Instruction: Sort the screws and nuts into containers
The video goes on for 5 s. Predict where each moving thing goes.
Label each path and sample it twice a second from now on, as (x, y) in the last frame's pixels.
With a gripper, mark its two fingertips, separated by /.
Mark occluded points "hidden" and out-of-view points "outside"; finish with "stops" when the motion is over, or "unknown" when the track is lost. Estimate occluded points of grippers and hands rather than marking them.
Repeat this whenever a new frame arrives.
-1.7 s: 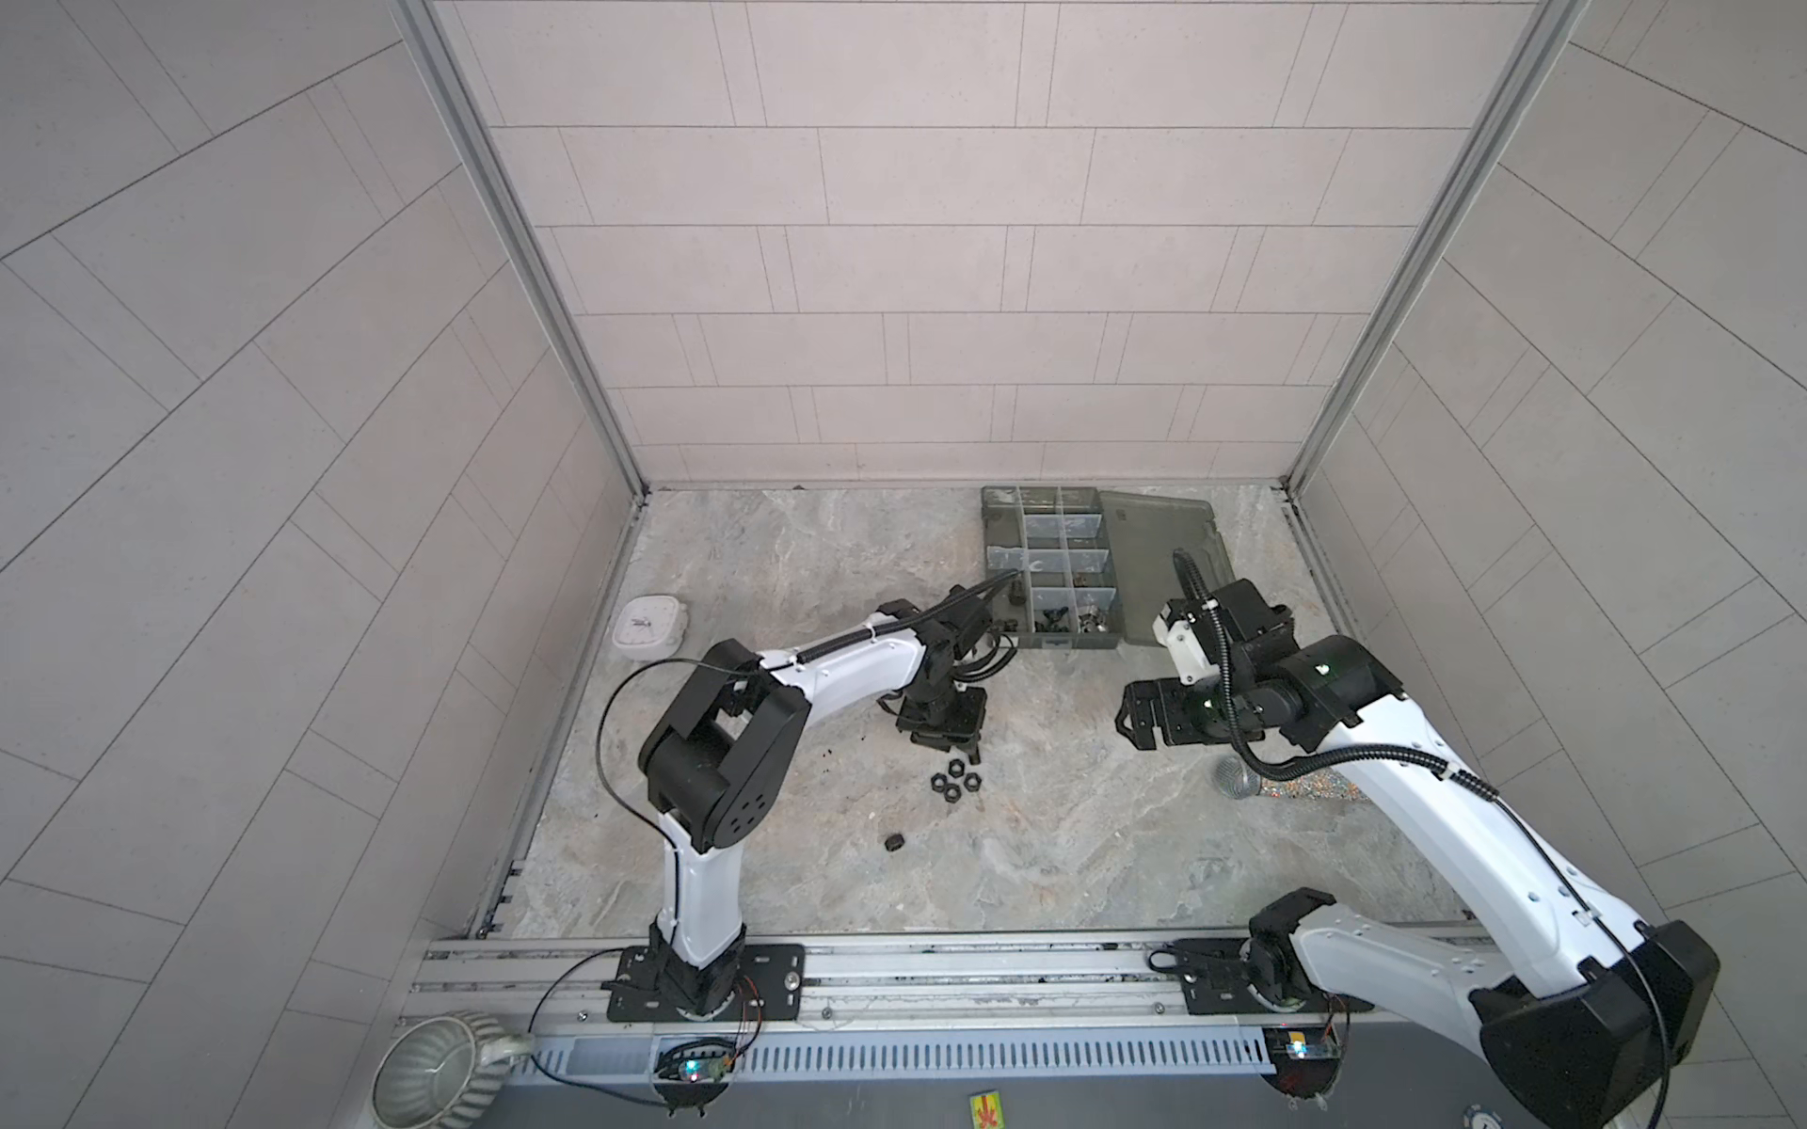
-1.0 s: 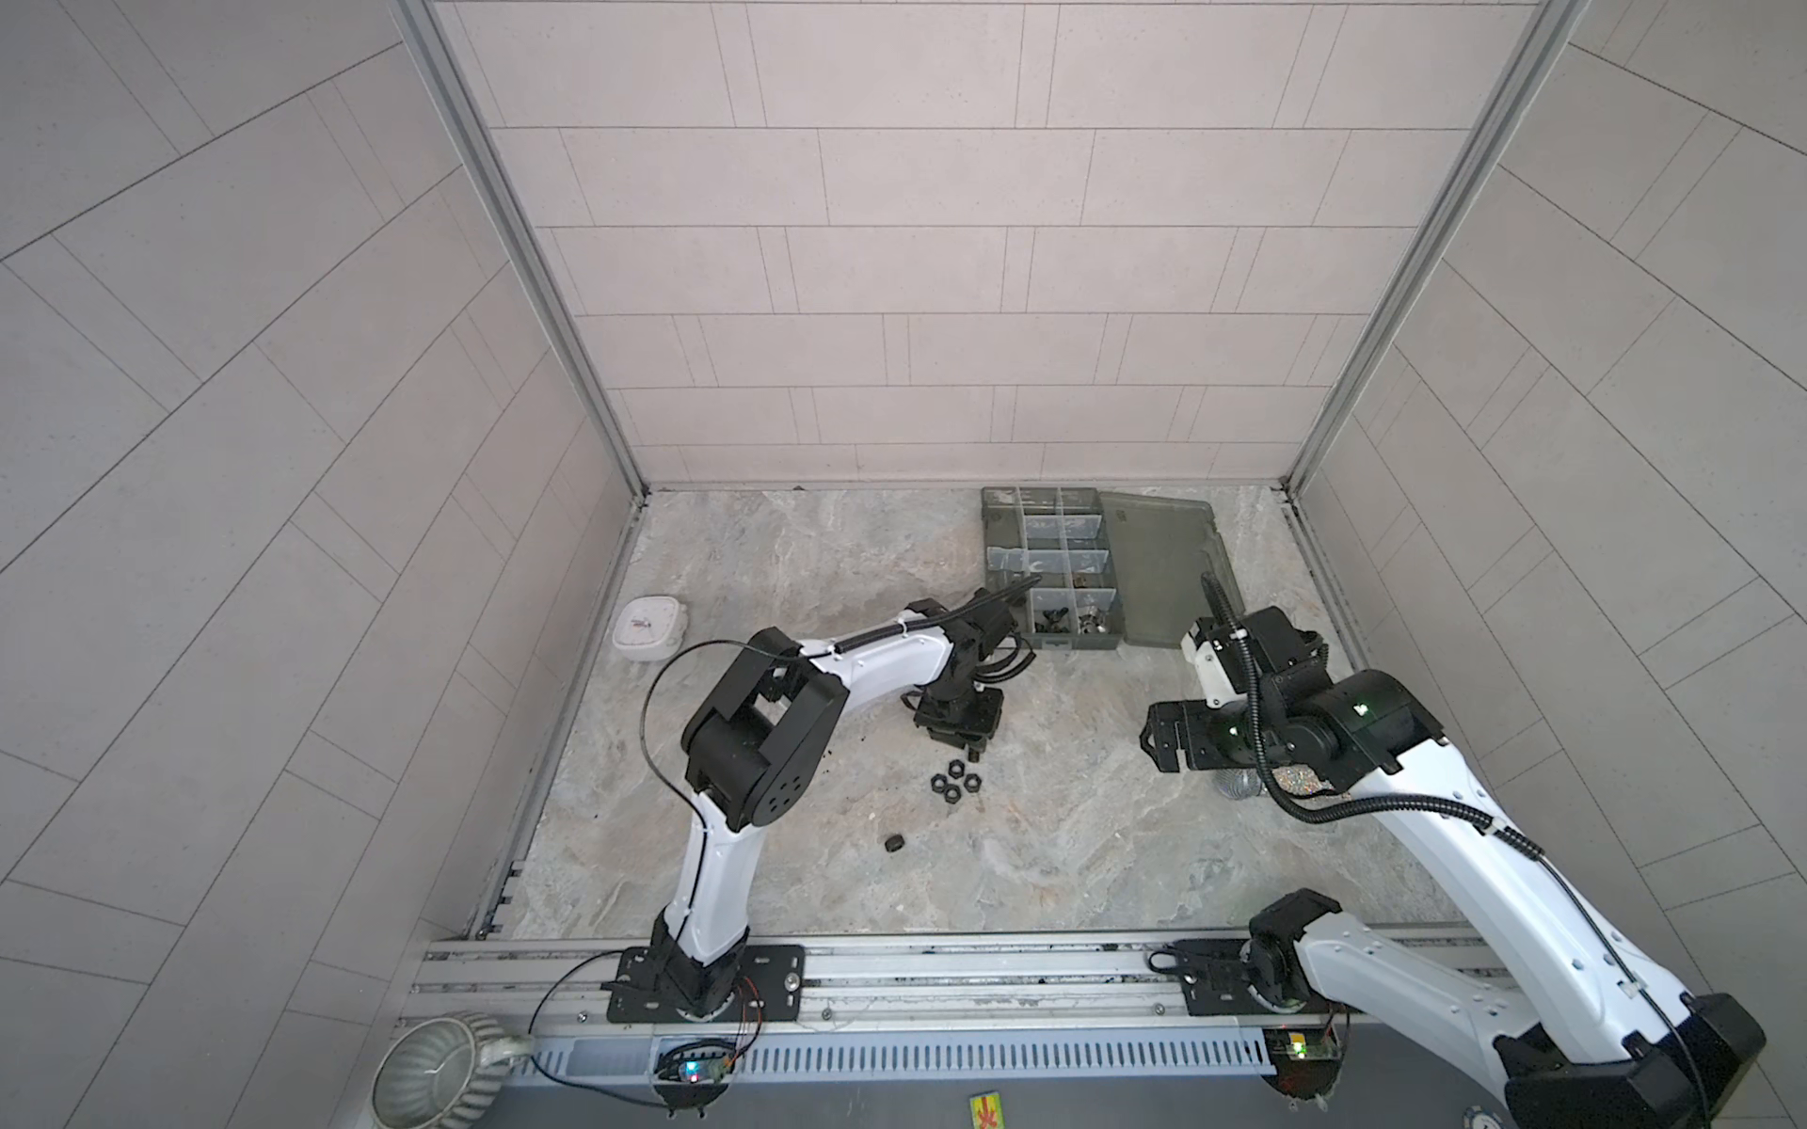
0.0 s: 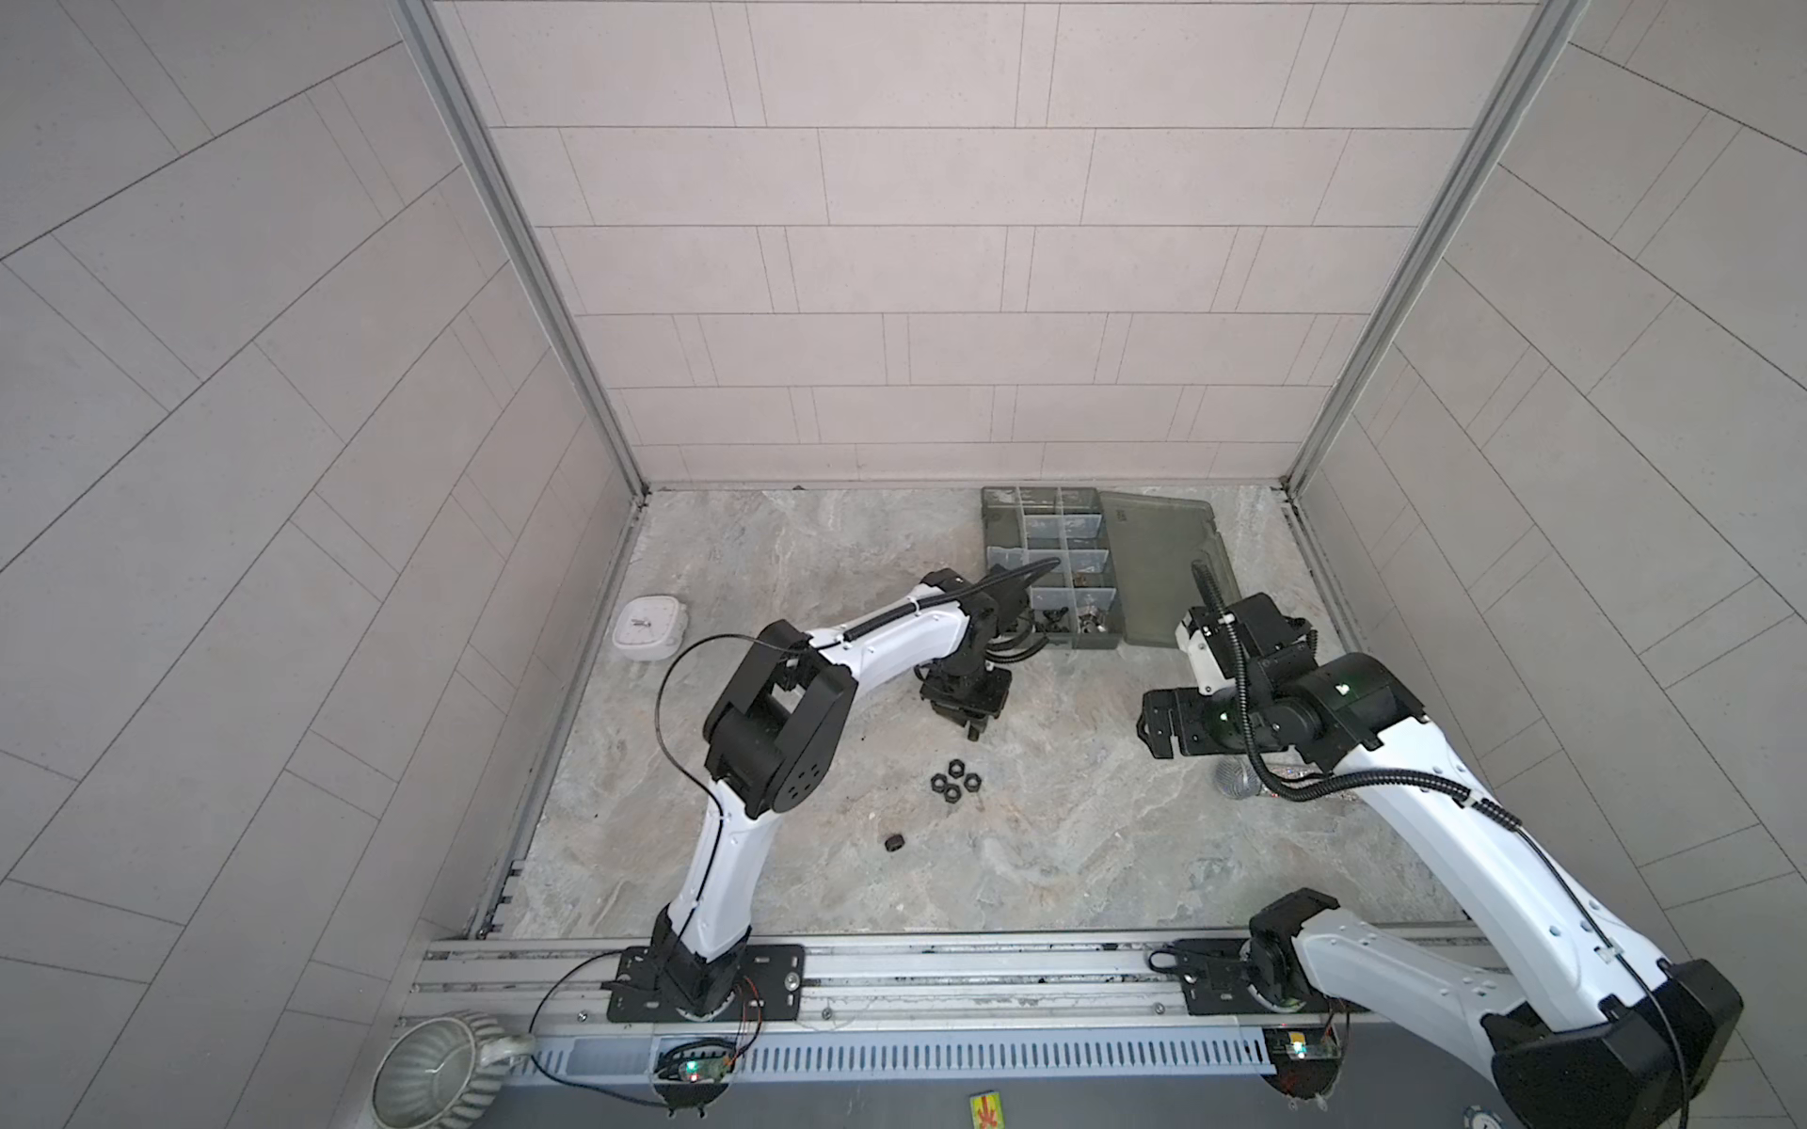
gray compartment box with open lid: (1107, 567) (1107, 567) (1107, 567) (1107, 567) (1107, 567) (1107, 567) (1112, 596) (1087, 638) (1090, 652) (1091, 662) (1092, 673)
black bolt: (971, 728) hidden hidden hidden (1011, 596) (1011, 596) hidden hidden hidden hidden (963, 686)
left gripper: (968, 731)/(980, 723) (983, 664)/(992, 655) (995, 608)/(1004, 599) (996, 602)/(1007, 591) (984, 595)/(994, 586) (988, 603)/(997, 594) (987, 616)/(996, 608) (954, 646)/(963, 638) (954, 677)/(963, 669) (900, 680)/(904, 666) (846, 683)/(845, 664)
right gripper: (1135, 734)/(1138, 714) (1137, 701)/(1139, 683) (1136, 672)/(1139, 655) (1129, 659)/(1132, 642) (1127, 652)/(1130, 635) (1126, 649)/(1129, 632) (1125, 654)/(1128, 637) (1121, 660)/(1124, 644) (1101, 703)/(1101, 686) (1061, 740)/(1065, 726) (1021, 777)/(1029, 765)

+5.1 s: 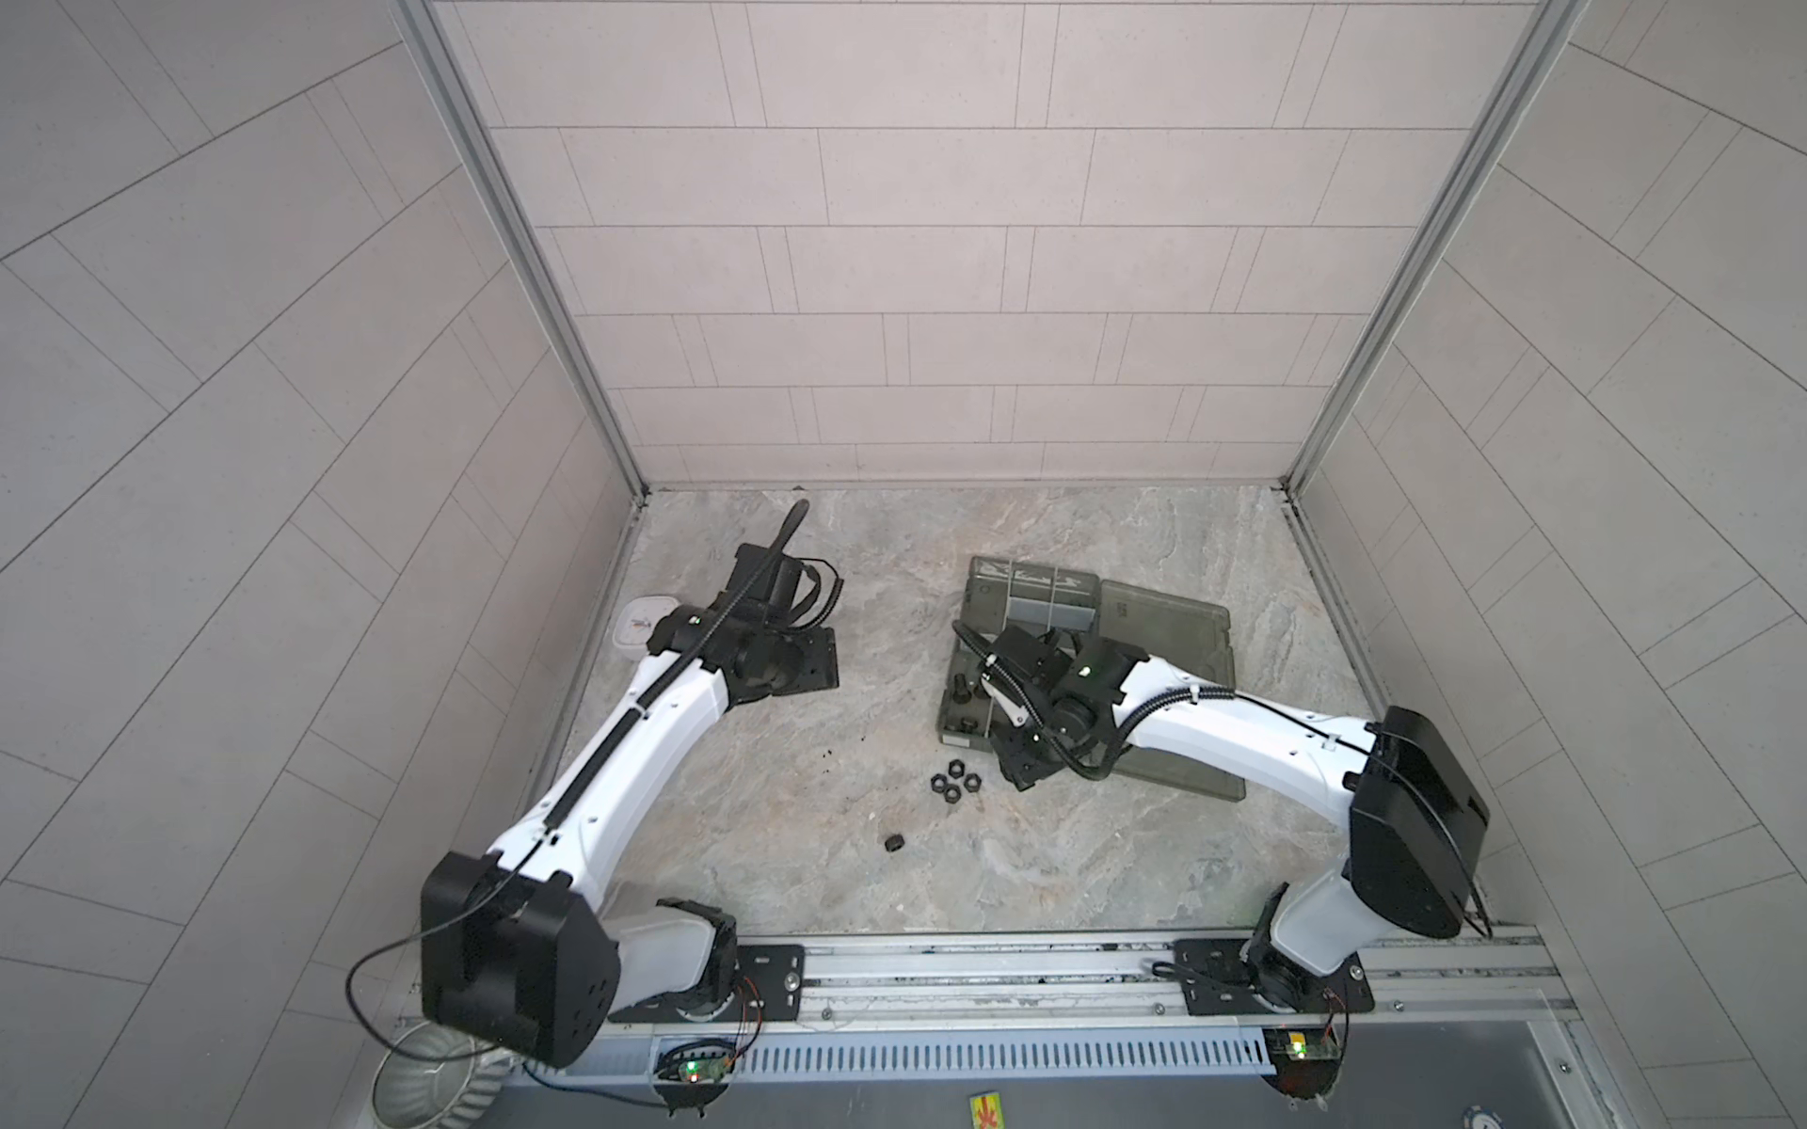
left gripper: (836, 683)/(833, 663) (815, 697)/(812, 673) (803, 707)/(801, 681) (802, 708)/(799, 683) (808, 702)/(805, 677) (813, 697)/(810, 672) (813, 697)/(810, 672) (818, 697)/(815, 672) (839, 694)/(835, 672) (875, 686)/(870, 672) (901, 646)/(896, 635)
right gripper: (1014, 785)/(1022, 773) (1004, 803)/(1015, 790) (998, 809)/(1009, 795) (995, 810)/(1006, 796) (984, 806)/(997, 792) (971, 799)/(988, 787) (966, 794)/(983, 782) (963, 789)/(980, 779) (968, 769)/(984, 760) (980, 723)/(994, 714) (1010, 676)/(1024, 667)

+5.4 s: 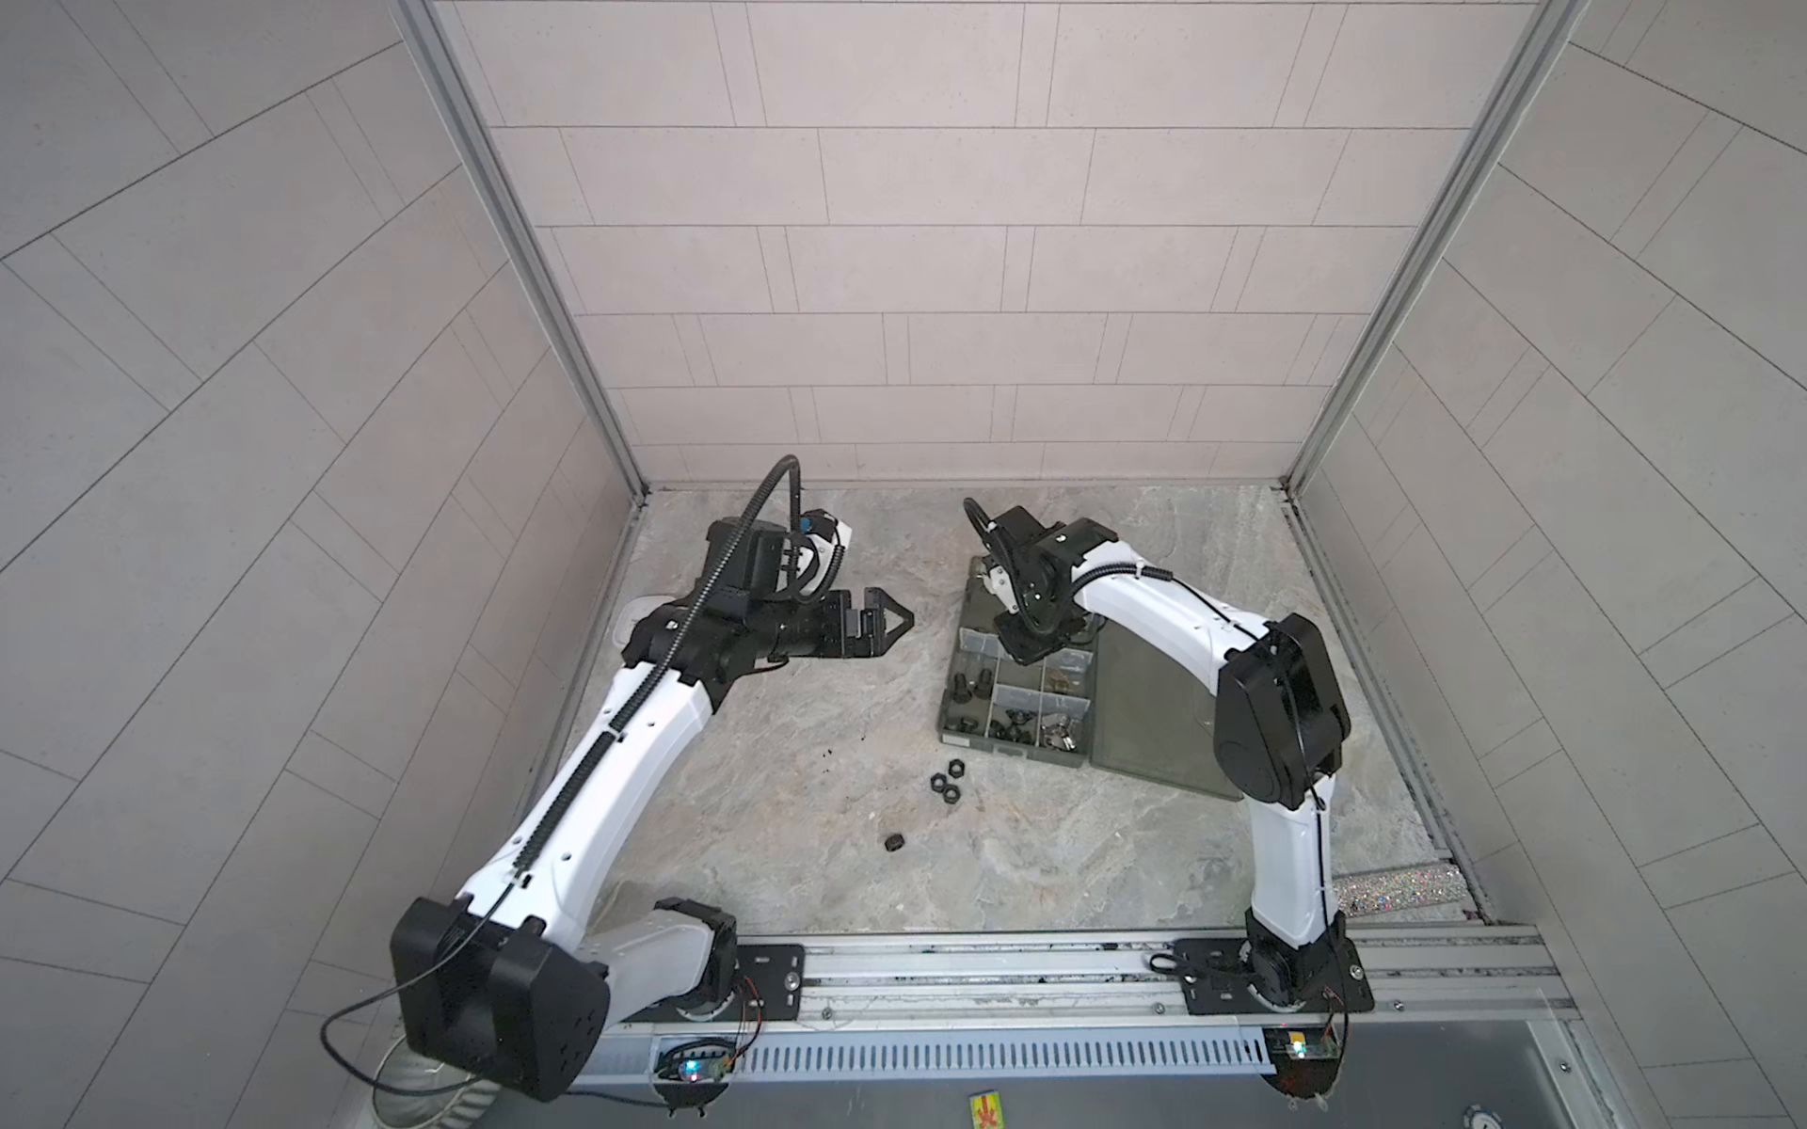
left gripper: (915, 621)/(909, 612) (924, 614)/(919, 605) (926, 612)/(920, 604) (906, 673)/(900, 665) (892, 725)/(886, 714) (867, 743)/(861, 732) (861, 738)/(855, 729) (866, 725)/(860, 715) (870, 708)/(864, 700) stops
right gripper: (1019, 658)/(1033, 649) (1015, 662)/(1029, 654) (1014, 663)/(1030, 653) (987, 745)/(1001, 733) (959, 794)/(976, 783) (947, 802)/(964, 790) (944, 799)/(960, 790) (945, 797)/(960, 788) (949, 787)/(963, 779) (946, 771)/(960, 762) (960, 711)/(974, 703)

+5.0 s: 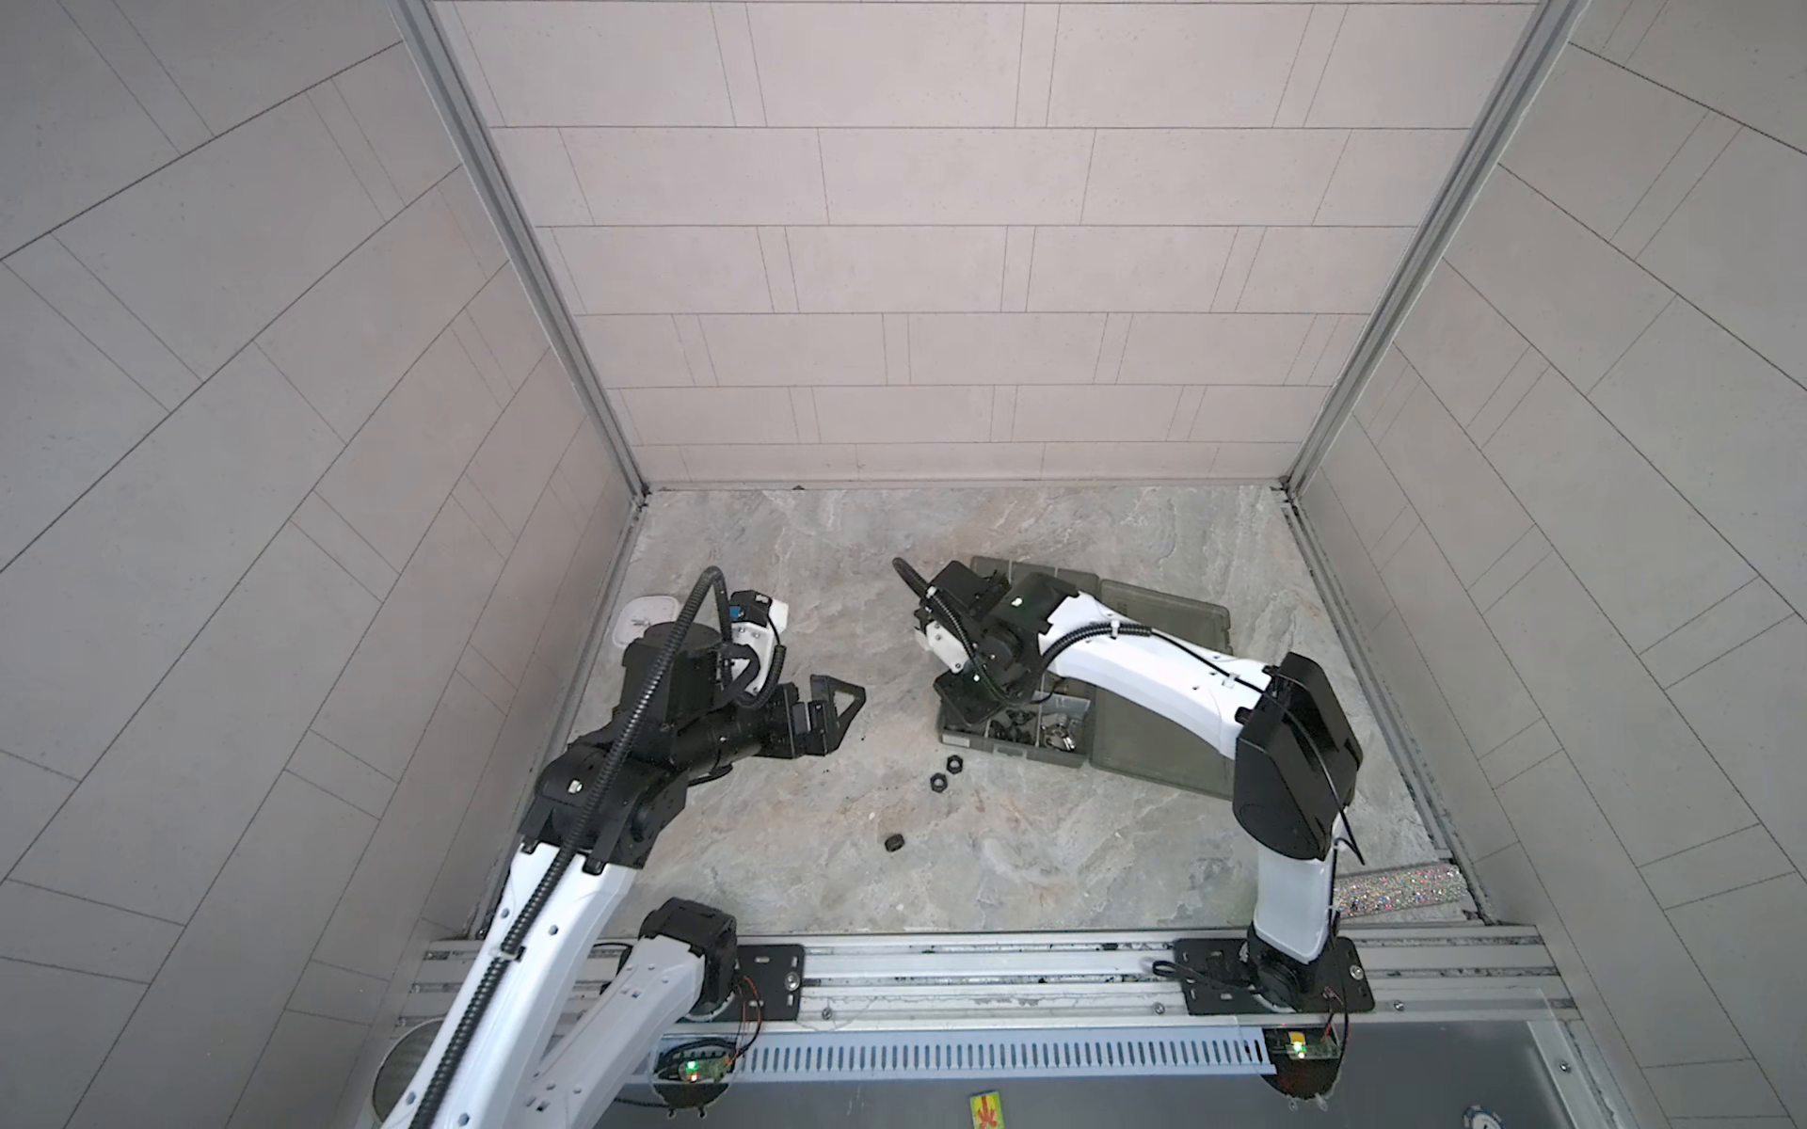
left gripper: (867, 694)/(861, 686) (878, 675)/(872, 663) (886, 665)/(880, 653) (887, 675)/(881, 665) (882, 699)/(877, 690) (878, 714)/(872, 703) (873, 707)/(868, 696) stops
right gripper: (960, 711)/(974, 703) (1010, 666)/(1024, 657) (1019, 664)/(1033, 655) (1008, 701)/(1023, 692) (986, 765)/(1000, 754) (963, 785)/(980, 773) (951, 780)/(968, 769) stops

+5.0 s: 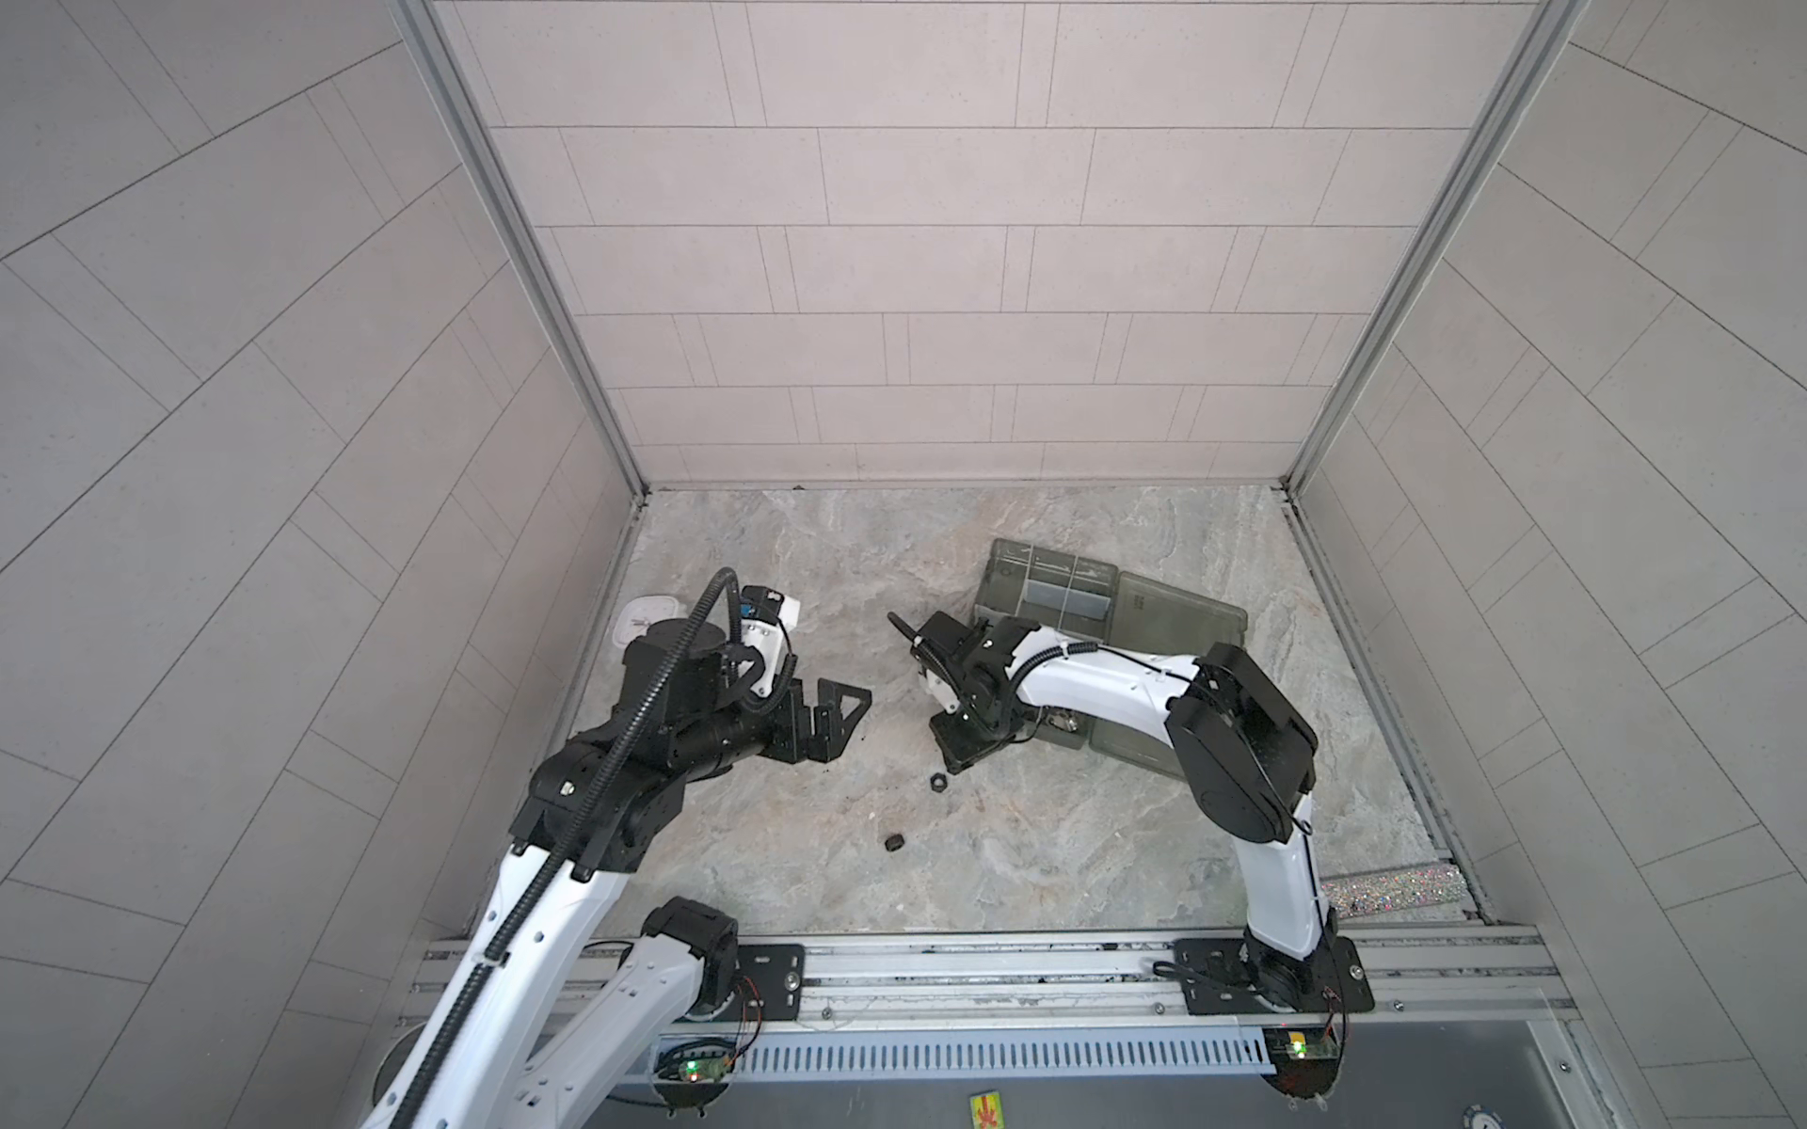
black hex nut: (954, 765) (954, 765) hidden hidden (912, 765) hidden hidden hidden hidden hidden hidden
left gripper: (872, 697)/(867, 689) (872, 697)/(867, 689) (864, 715)/(859, 707) (854, 741)/(849, 731) (850, 755)/(842, 744) (845, 762)/(837, 751) (837, 771)/(829, 760) (828, 781)/(821, 769) stops
right gripper: (946, 768)/(963, 759) (946, 768)/(963, 759) (946, 770)/(963, 761) (944, 769)/(961, 760) (941, 754)/(957, 744) (931, 756)/(946, 745) (915, 775)/(931, 763) (900, 786)/(917, 775) stops

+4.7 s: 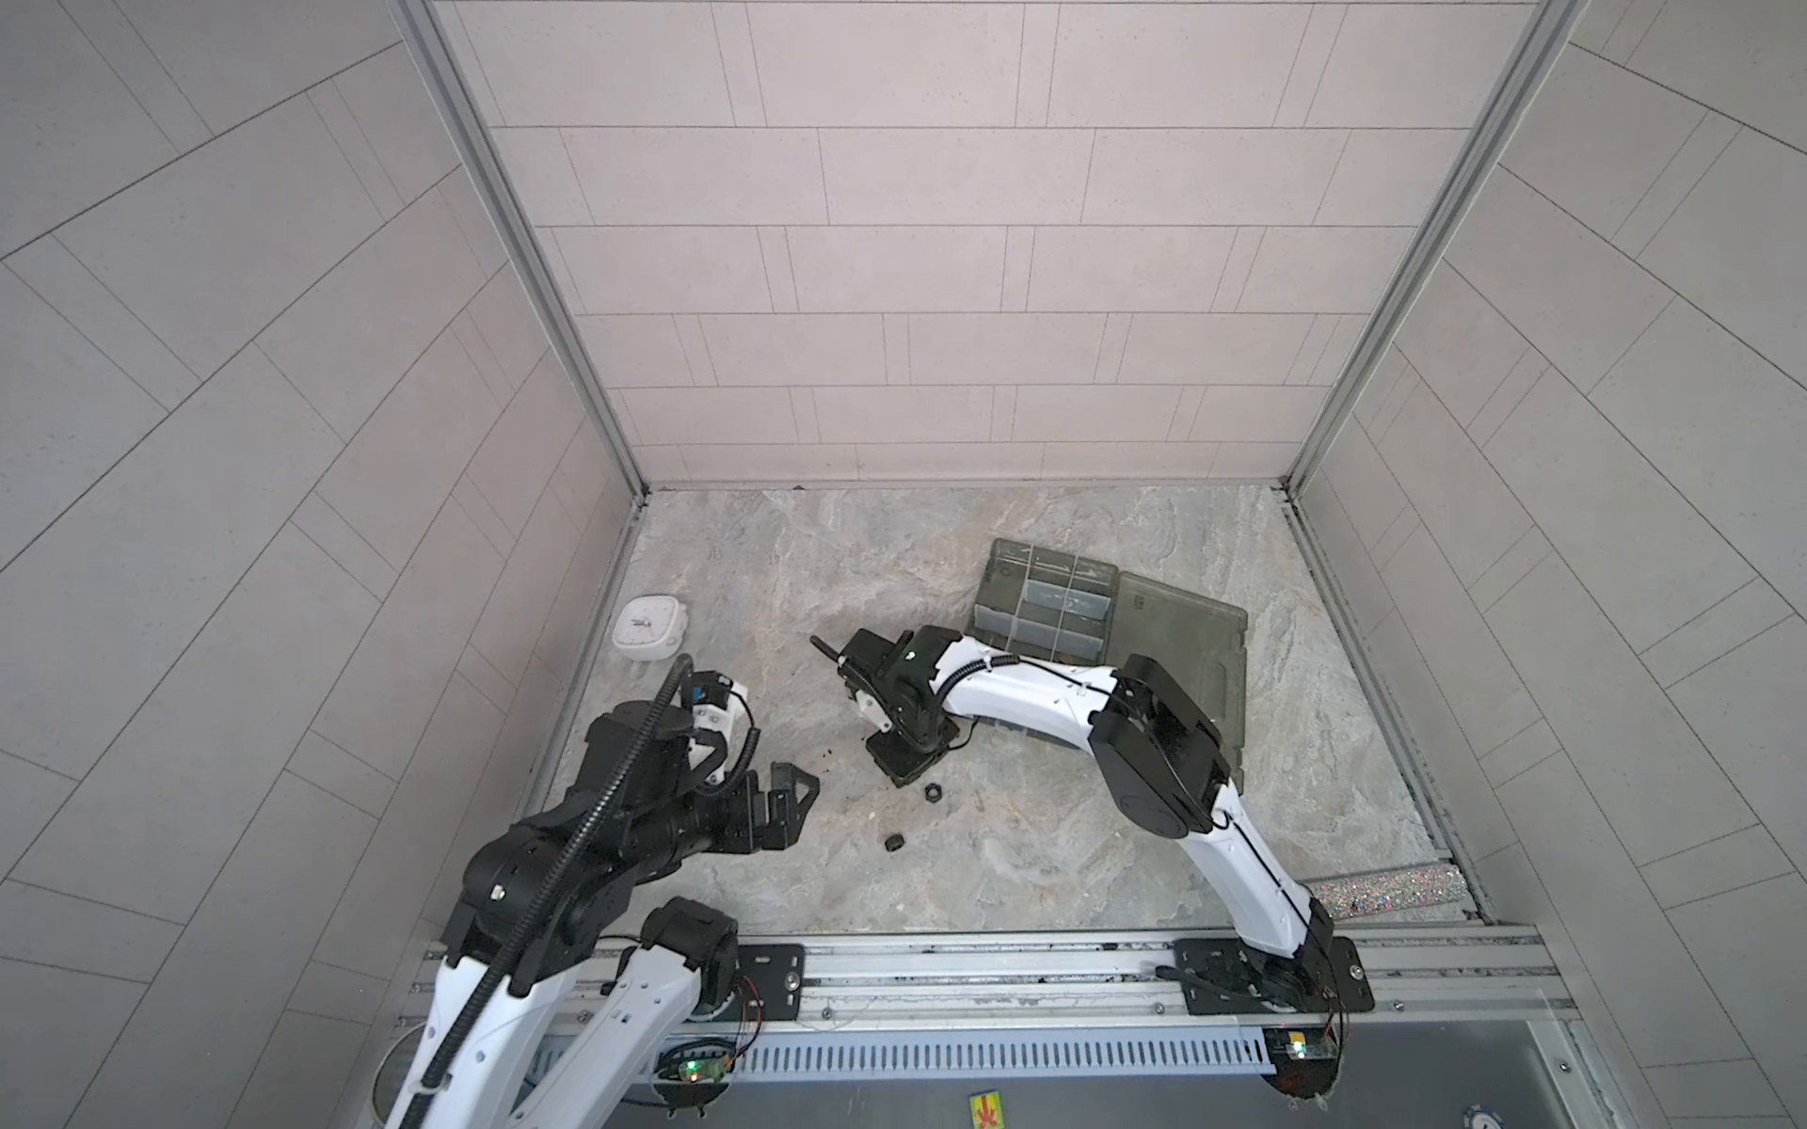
left gripper: (822, 785)/(813, 776) (823, 781)/(817, 771) (830, 771)/(824, 759) (853, 738)/(847, 724) (885, 691)/(879, 679) (901, 677)/(895, 663) (892, 691)/(887, 677) (852, 739)/(846, 728) (832, 765)/(827, 754) (829, 781)/(823, 771) (827, 790)/(822, 782)
right gripper: (892, 782)/(906, 773) (898, 777)/(912, 768) (912, 736)/(926, 728) (957, 661)/(971, 653) (1016, 627)/(1030, 619) (1024, 642)/(1039, 633) (1002, 673)/(1018, 661) (958, 771)/(974, 760) (939, 807)/(956, 795) (927, 806)/(943, 795) (923, 802)/(940, 790)

